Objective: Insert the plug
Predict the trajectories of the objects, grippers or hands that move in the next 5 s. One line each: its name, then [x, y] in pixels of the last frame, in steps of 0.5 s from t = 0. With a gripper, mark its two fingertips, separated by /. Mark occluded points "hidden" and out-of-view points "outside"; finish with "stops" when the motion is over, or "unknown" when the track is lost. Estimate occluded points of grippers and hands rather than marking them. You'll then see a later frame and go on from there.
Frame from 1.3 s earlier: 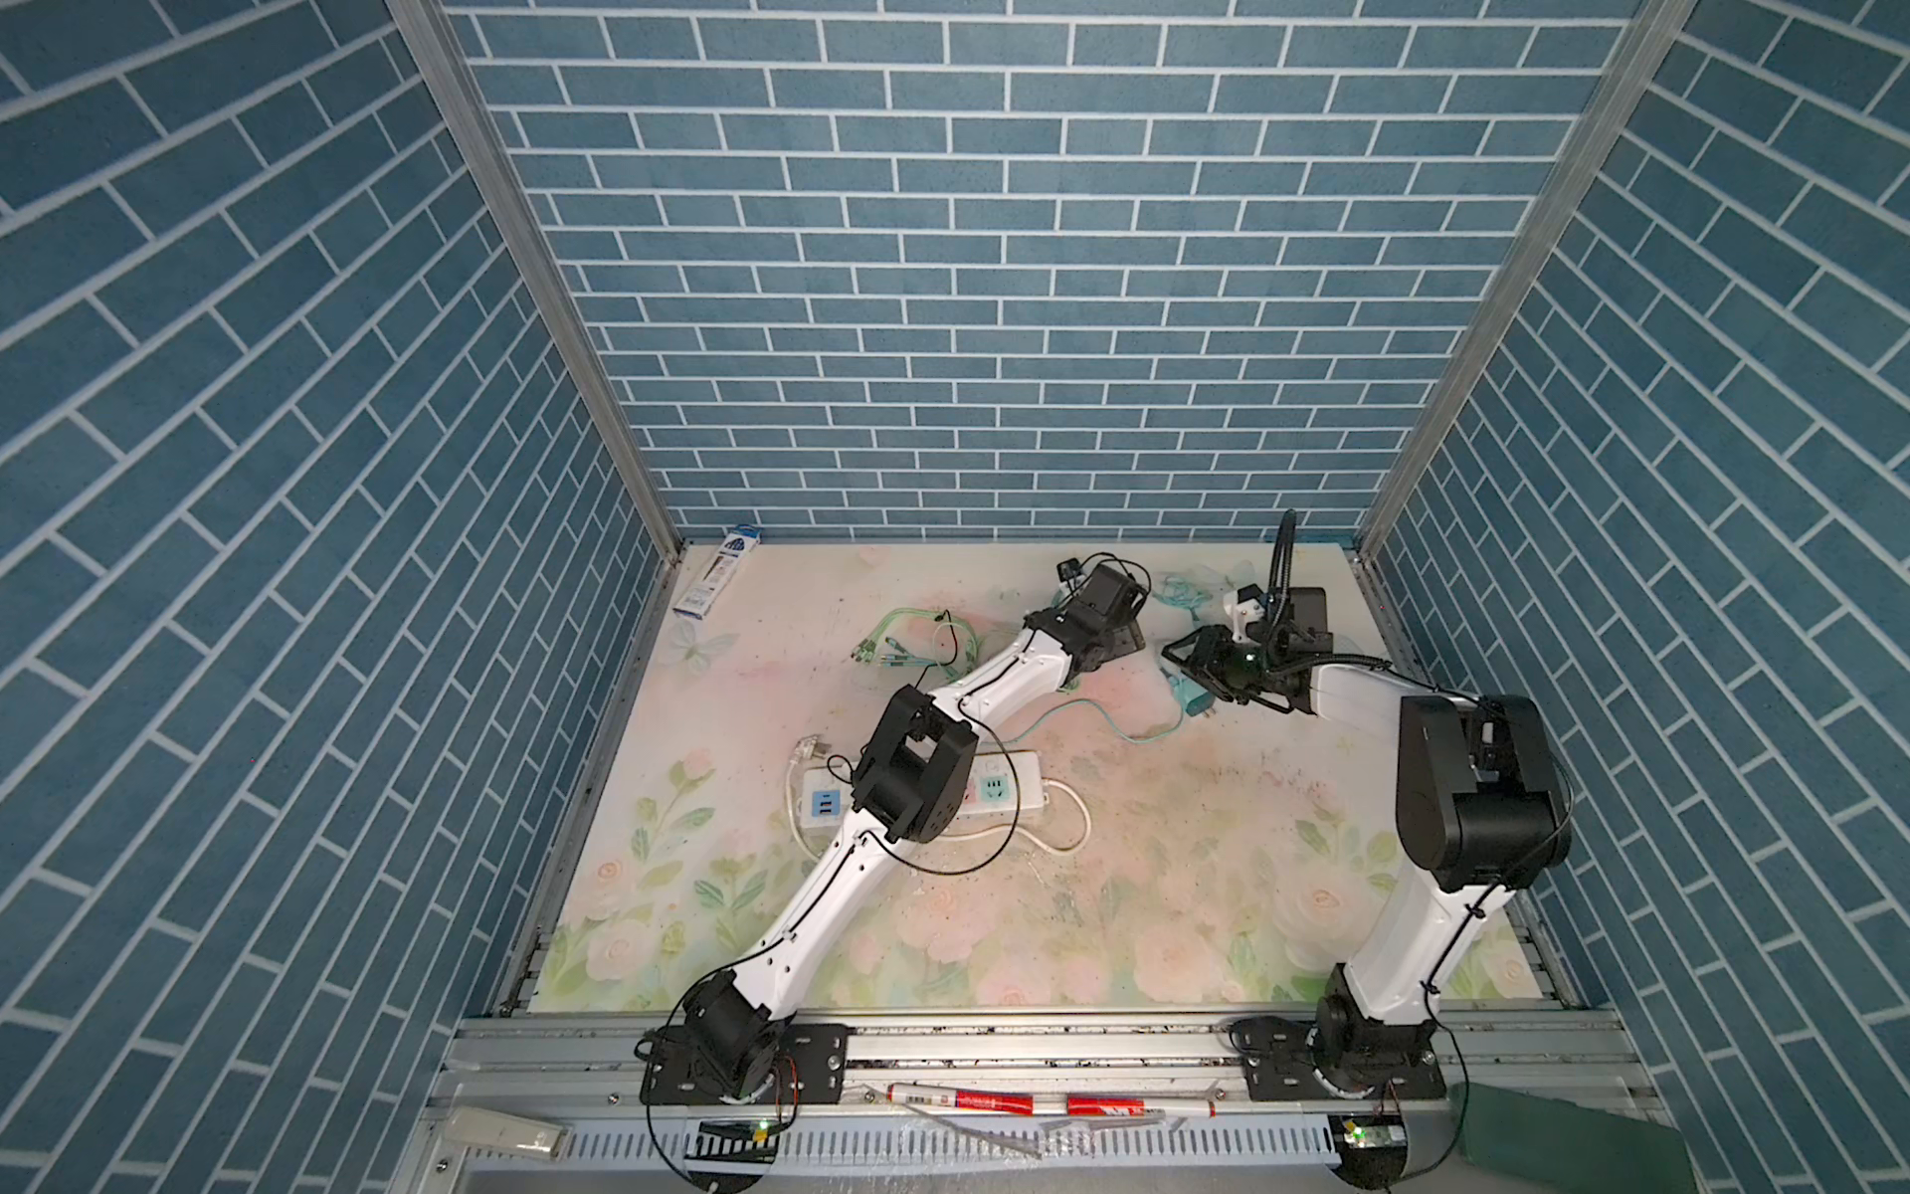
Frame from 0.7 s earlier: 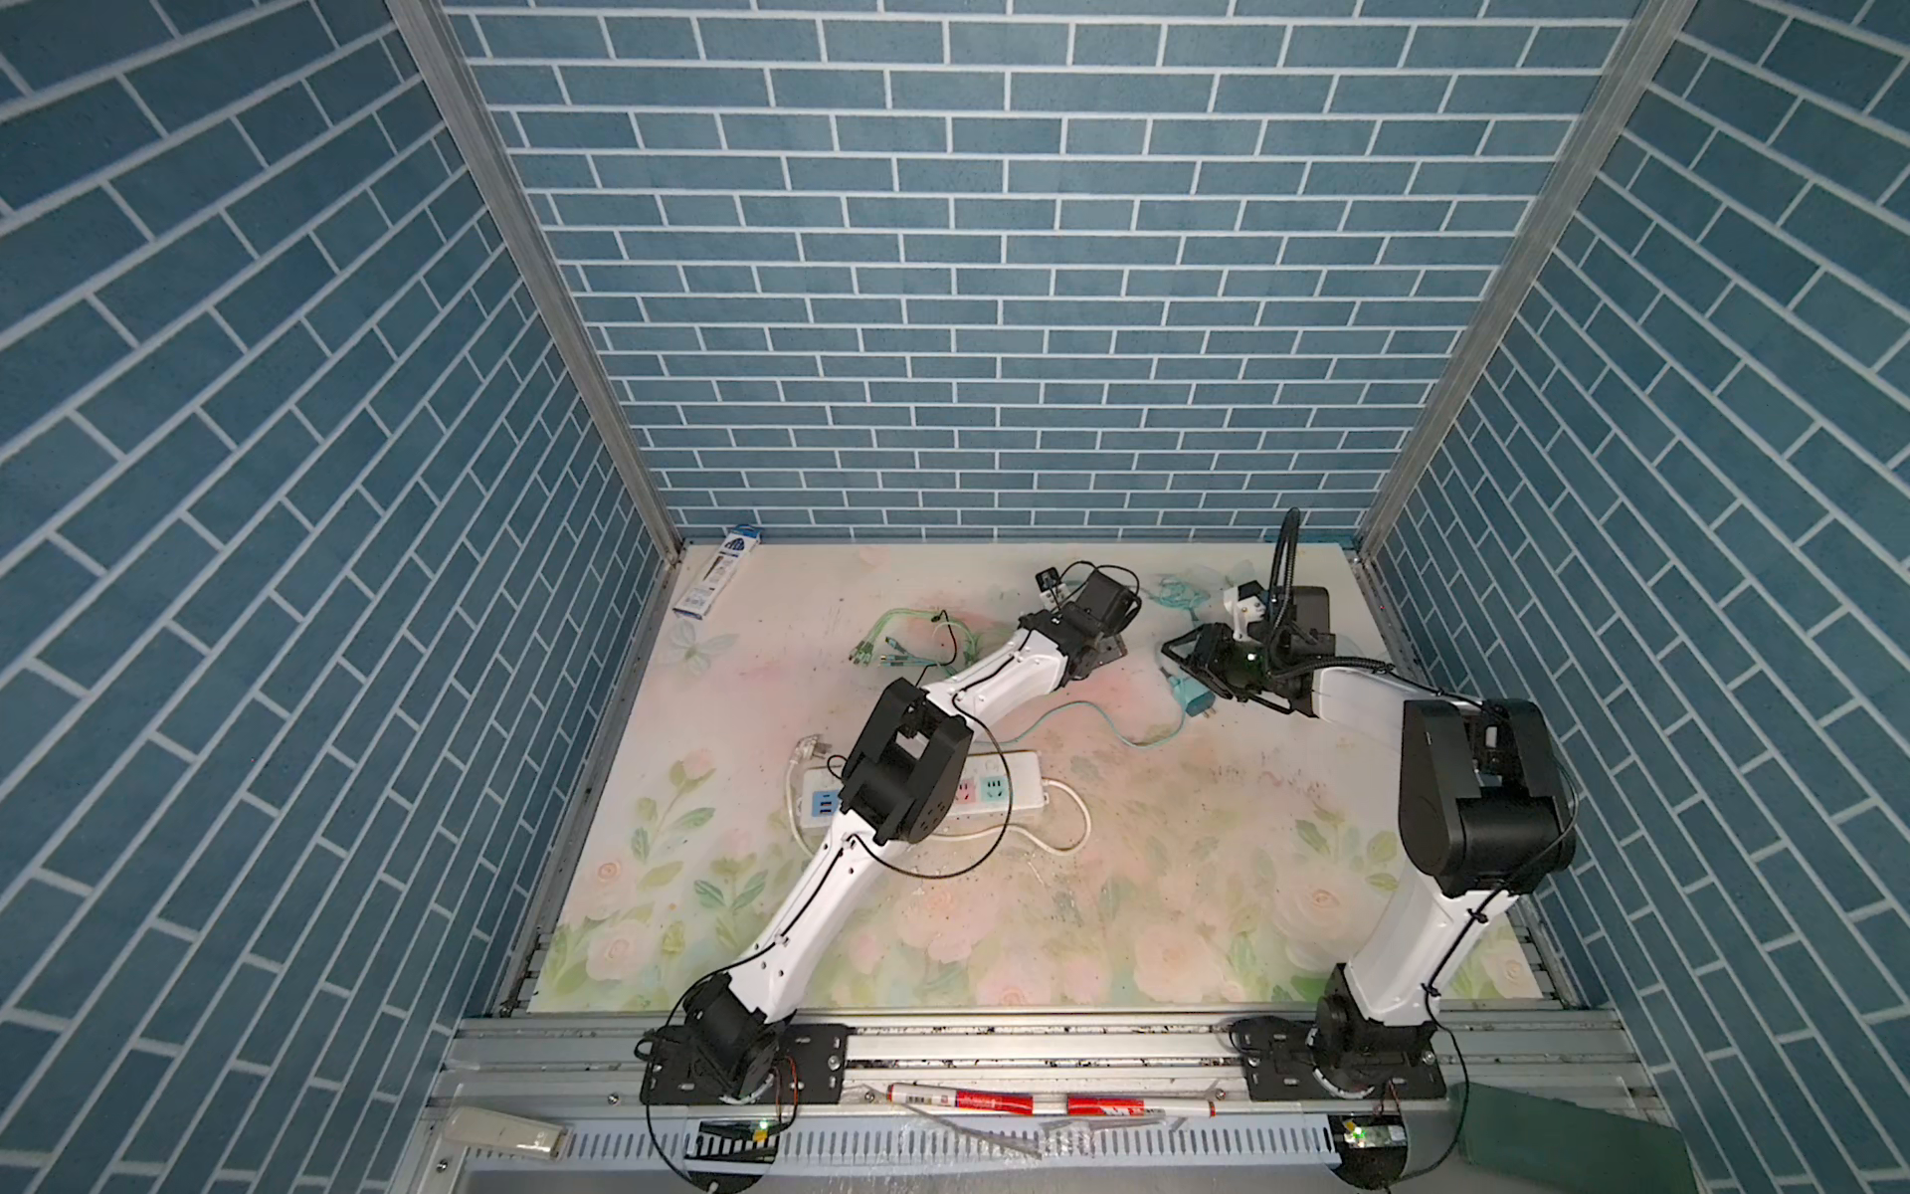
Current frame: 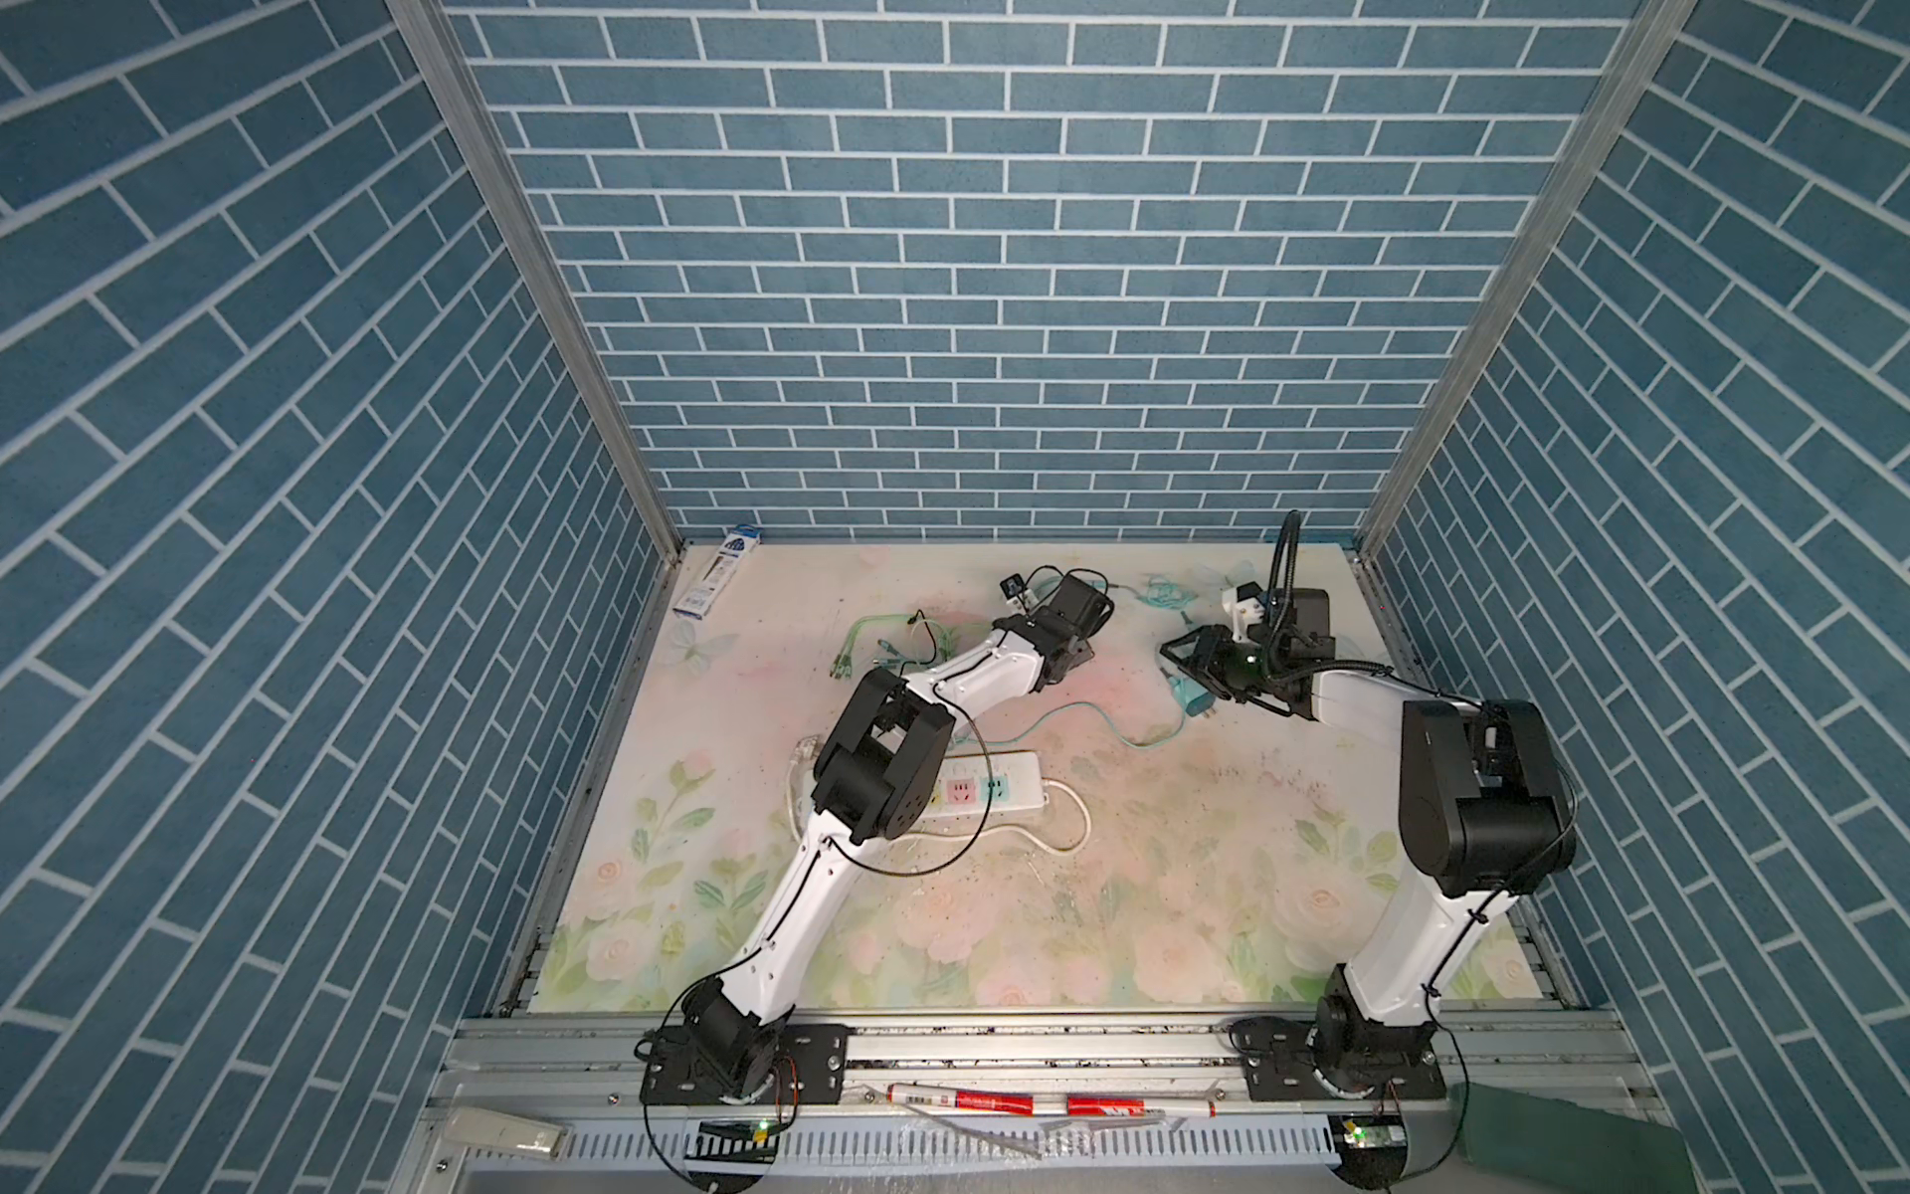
robot's left gripper: [1031, 658]/[1066, 639] [1027, 643]/[1065, 622] [1029, 644]/[1067, 624] [1023, 642]/[1056, 624] [1029, 640]/[1054, 627] [1034, 638]/[1049, 630] [1034, 634]/[1050, 627] [1042, 634]/[1058, 628] [1044, 662]/[1061, 660] [1043, 664]/[1067, 665] [1035, 681]/[1063, 683]

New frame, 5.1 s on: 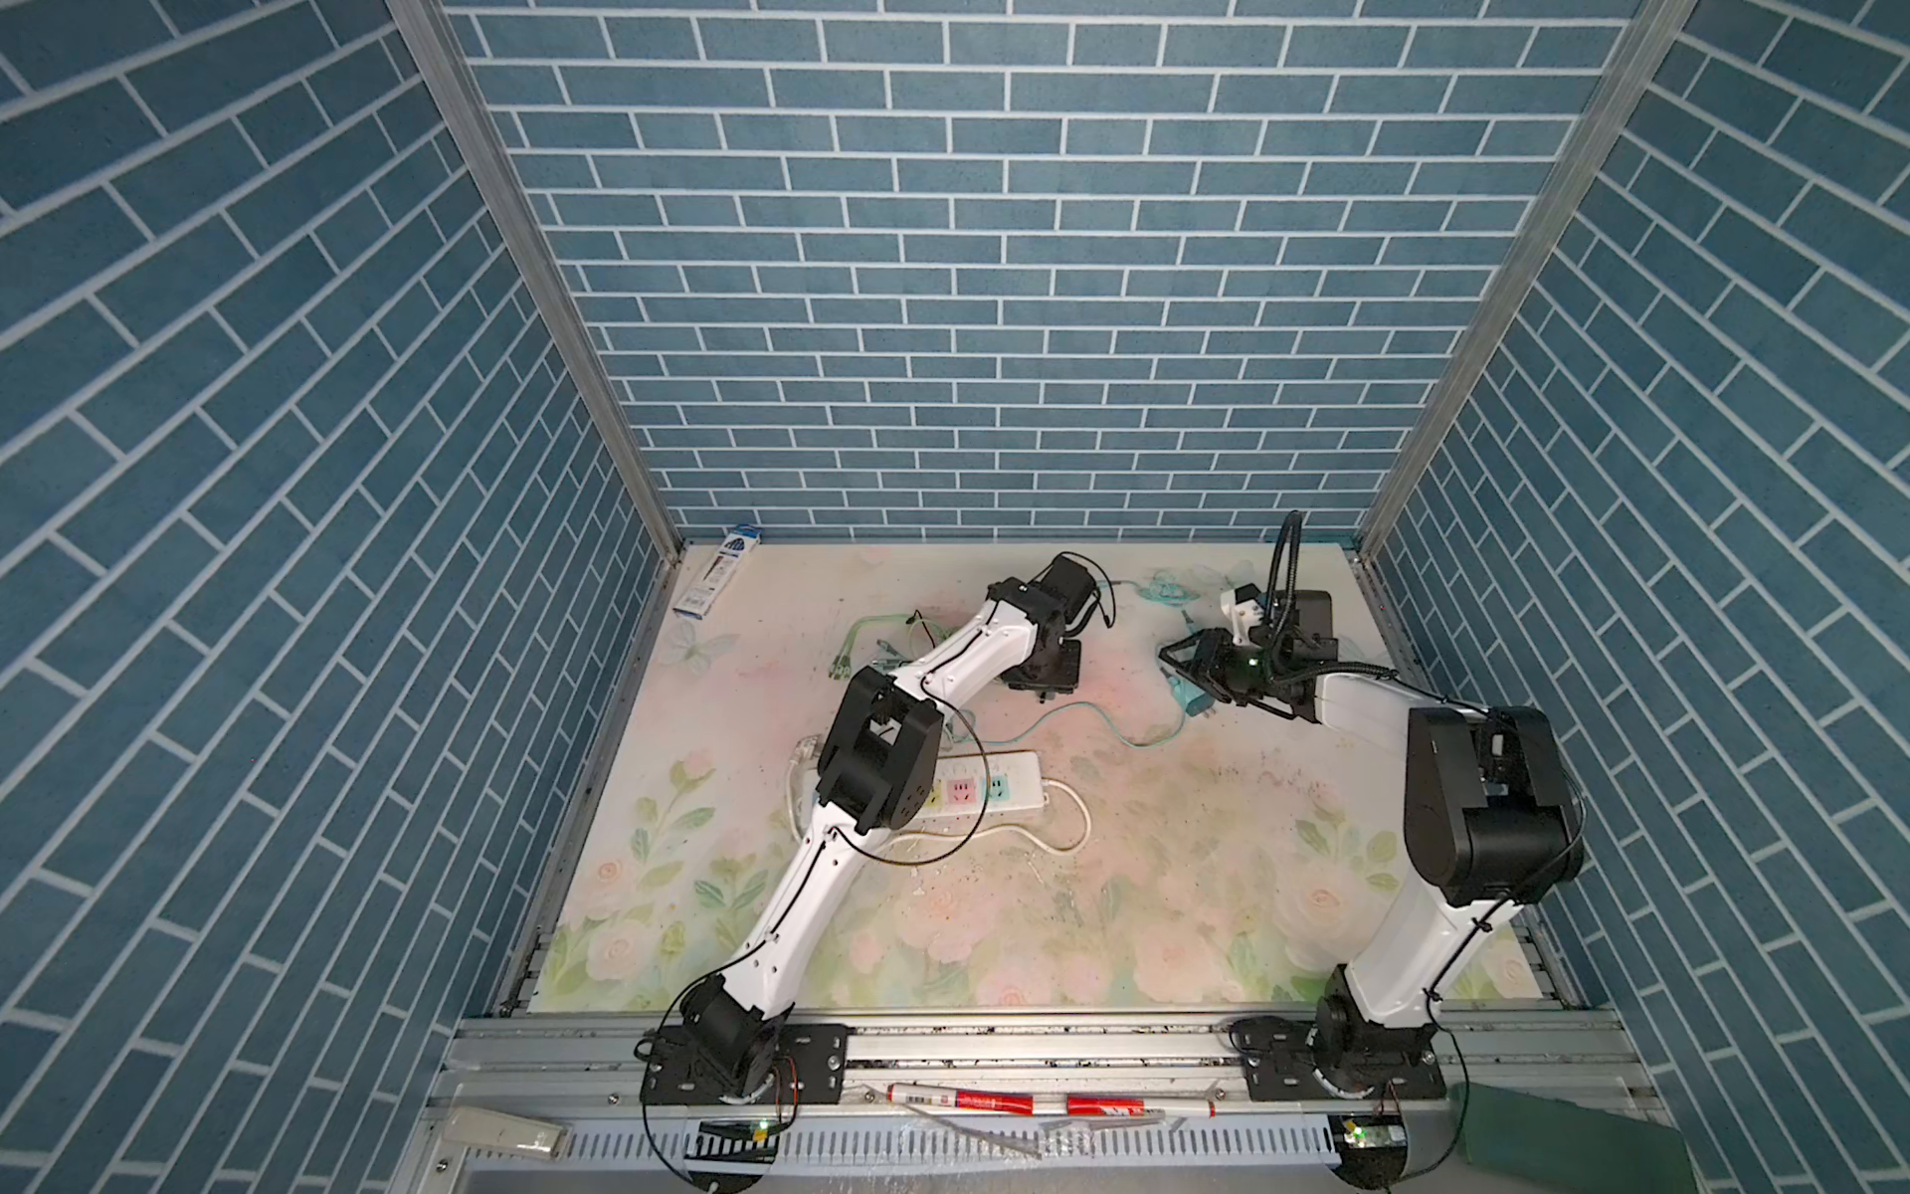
light green plug: [1045, 690] [1045, 691] [1045, 692] [1052, 676] [1065, 648] [1066, 636] [1073, 651] stops
robot's left gripper: [1034, 682]/[1063, 684] [1034, 685]/[1060, 688] [1039, 687]/[1057, 690] [1047, 688]/[1064, 693] [1061, 656]/[1076, 665] [1067, 646]/[1077, 655] [1071, 665]/[1079, 675] [1073, 672]/[1081, 682] stops
robot's right gripper: [1162, 653]/[1177, 666] [1162, 653]/[1177, 666] [1162, 652]/[1177, 665] [1164, 653]/[1181, 667] [1141, 635]/[1157, 641] [1095, 661]/[1110, 657] [1092, 664]/[1104, 657] [1082, 668]/[1092, 659] stops

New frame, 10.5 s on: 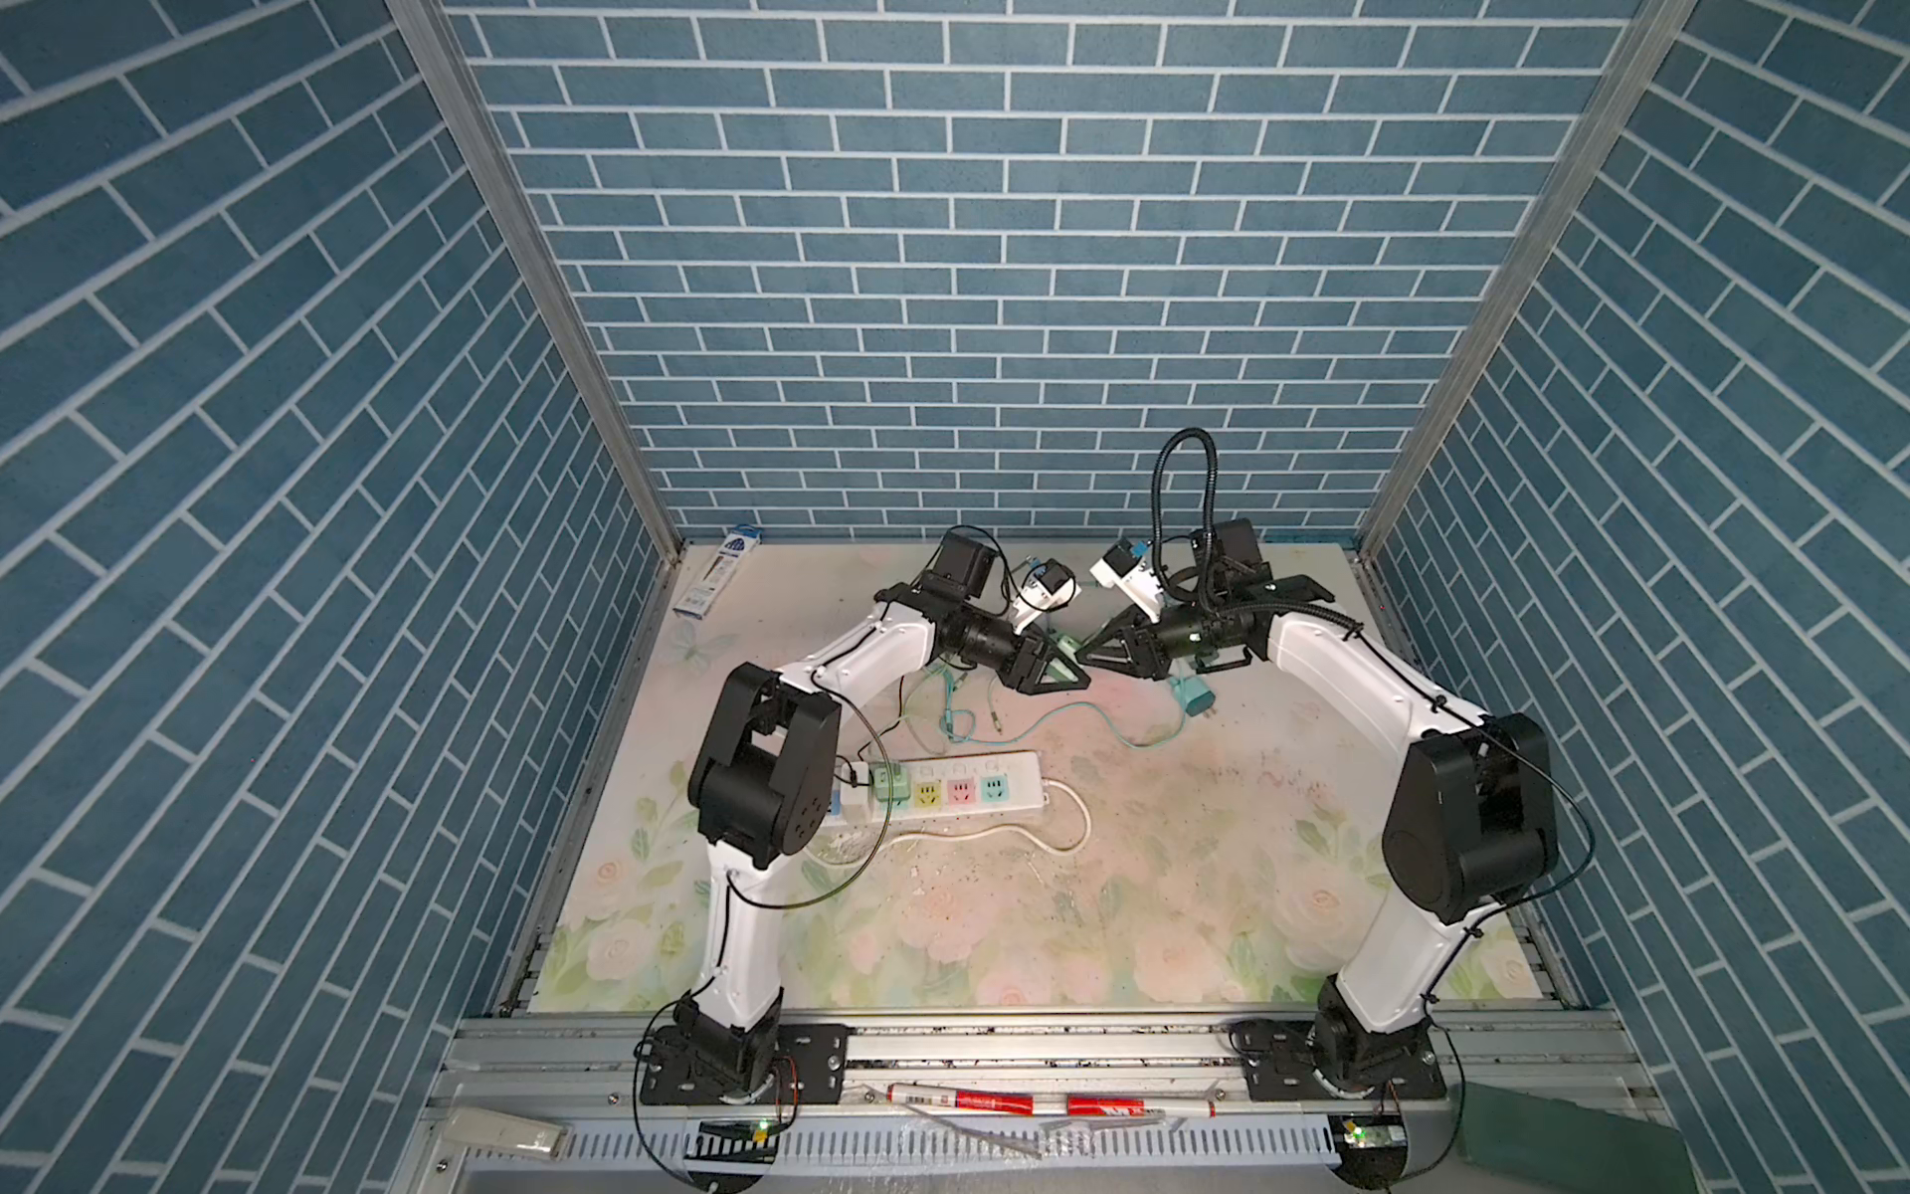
robot's left gripper: [1074, 666]/[1086, 679] [1072, 657]/[1084, 669] [1065, 639]/[1077, 649] [1070, 627]/[1079, 635] [1070, 625]/[1078, 630] [1072, 627]/[1076, 632] [1072, 629]/[1076, 633] [1073, 630]/[1076, 634] [1073, 626]/[1076, 630] stops
robot's right gripper: [1077, 659]/[1082, 651] [1086, 645]/[1091, 639] [1091, 637]/[1097, 632] [1092, 626]/[1097, 622] [1093, 621]/[1098, 617] [1095, 623]/[1099, 621] [1088, 630]/[1094, 624] stops

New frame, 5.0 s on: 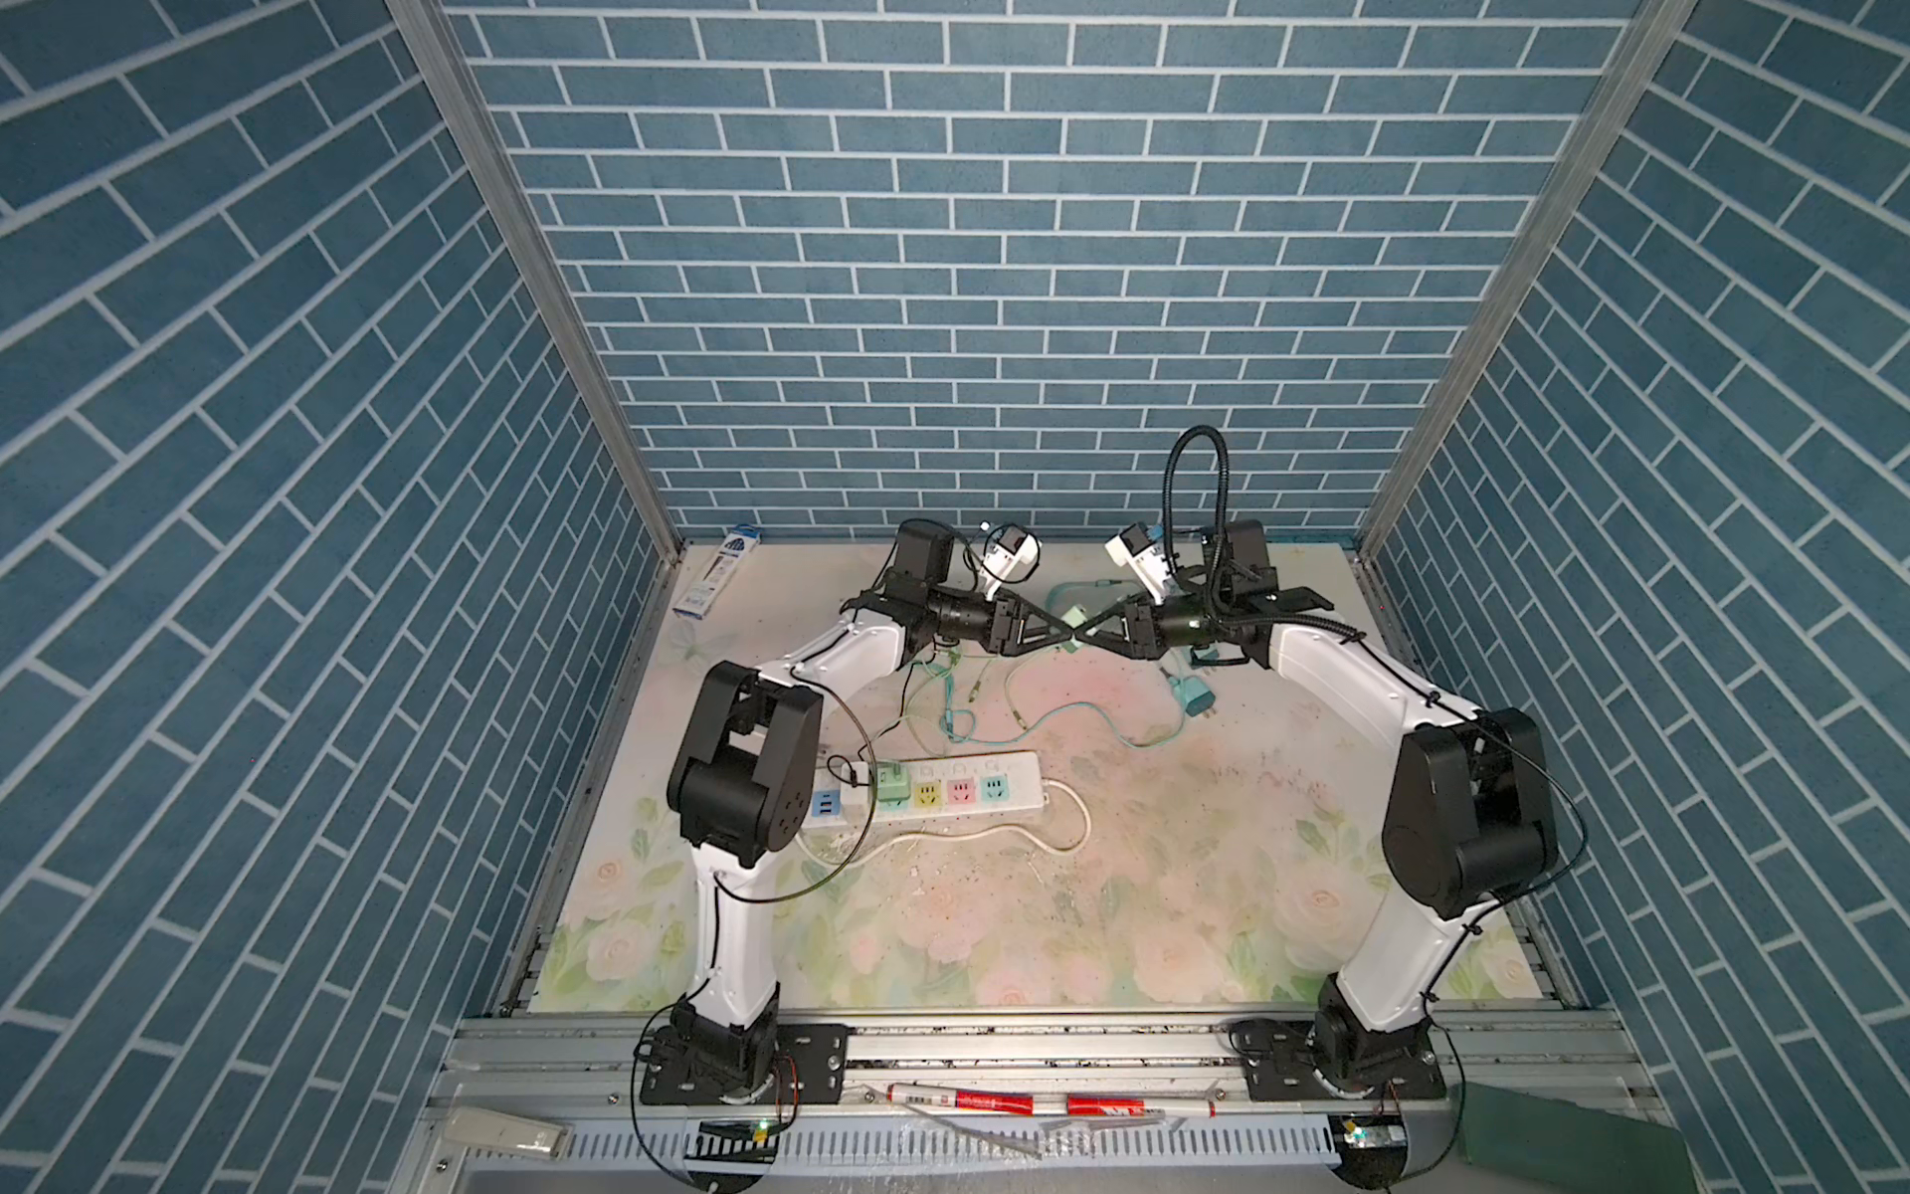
light green plug: [1074, 630] [1057, 645] [1016, 686] [969, 735] [929, 772] stops
robot's left gripper: [1059, 624]/[1071, 632] [1011, 612]/[1032, 622] [898, 631]/[936, 635] [815, 676]/[859, 671] [805, 686]/[850, 679] [797, 686]/[842, 677] stops
robot's right gripper: [1075, 633]/[1081, 629] [1065, 644]/[1072, 638] [992, 709]/[1000, 699] [955, 790]/[961, 774] [938, 786]/[941, 769] [929, 784]/[931, 766] [930, 786]/[930, 768] [931, 790]/[931, 772] stops

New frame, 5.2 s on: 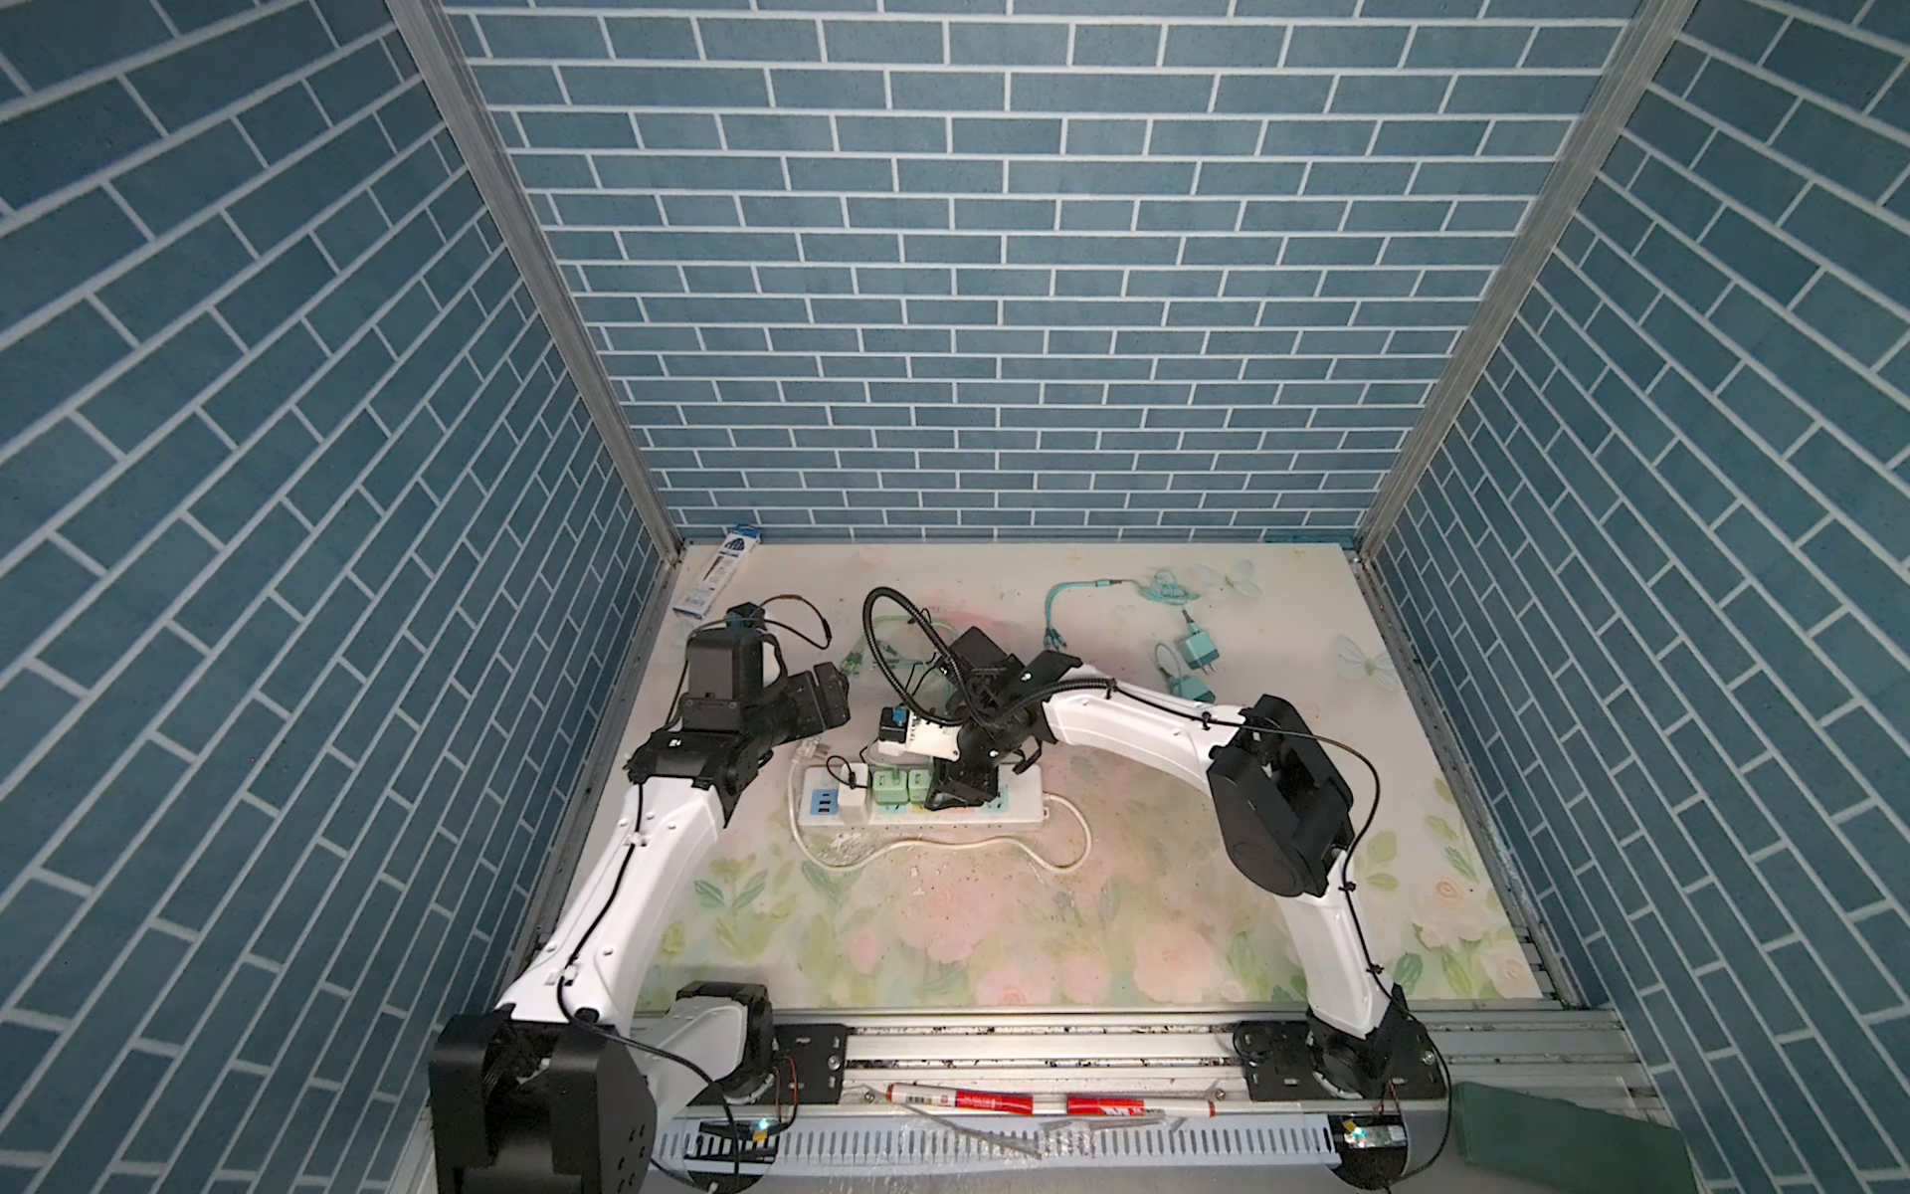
teal plug: [1191, 693] [1191, 693] hidden hidden [1191, 693] [1172, 704] [1141, 721] [1131, 731] hidden hidden hidden
robot's left gripper: [781, 700]/[846, 681] [790, 704]/[859, 683] [895, 629]/[965, 628] [1063, 636]/[1129, 648] [1071, 676]/[1137, 680] [1079, 688]/[1143, 684] [1072, 692]/[1135, 687] [1081, 702]/[1146, 699] [1094, 732]/[1151, 726] [1090, 736]/[1145, 730] [1114, 696]/[1172, 693]
robot's right gripper: [929, 807]/[932, 777] [957, 817]/[963, 790] [1071, 743]/[1085, 726] [1197, 678]/[1219, 687] [1199, 676]/[1220, 688] [1174, 674]/[1192, 687] [1132, 708]/[1151, 721] [1194, 691]/[1215, 706] [1215, 694]/[1236, 708] stops

